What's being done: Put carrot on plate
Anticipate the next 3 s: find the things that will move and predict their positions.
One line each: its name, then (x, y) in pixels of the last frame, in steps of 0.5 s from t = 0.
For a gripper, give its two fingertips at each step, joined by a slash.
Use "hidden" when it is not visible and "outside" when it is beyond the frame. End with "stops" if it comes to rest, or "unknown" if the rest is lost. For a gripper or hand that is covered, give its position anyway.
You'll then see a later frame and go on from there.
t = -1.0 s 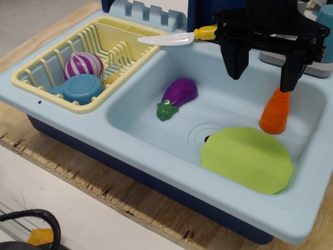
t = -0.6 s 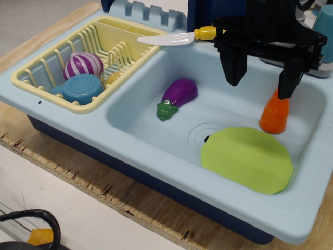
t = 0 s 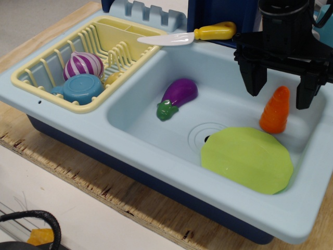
orange toy carrot: (275, 112) (275, 112) (275, 112) (279, 112) (276, 99) (268, 123) (256, 134)
black robot gripper: (254, 95)/(301, 108) (258, 103)/(302, 116) (261, 101)/(300, 113) (270, 104)/(290, 110) (267, 91)/(290, 97) (259, 115)/(283, 122) (247, 126)/(271, 133)

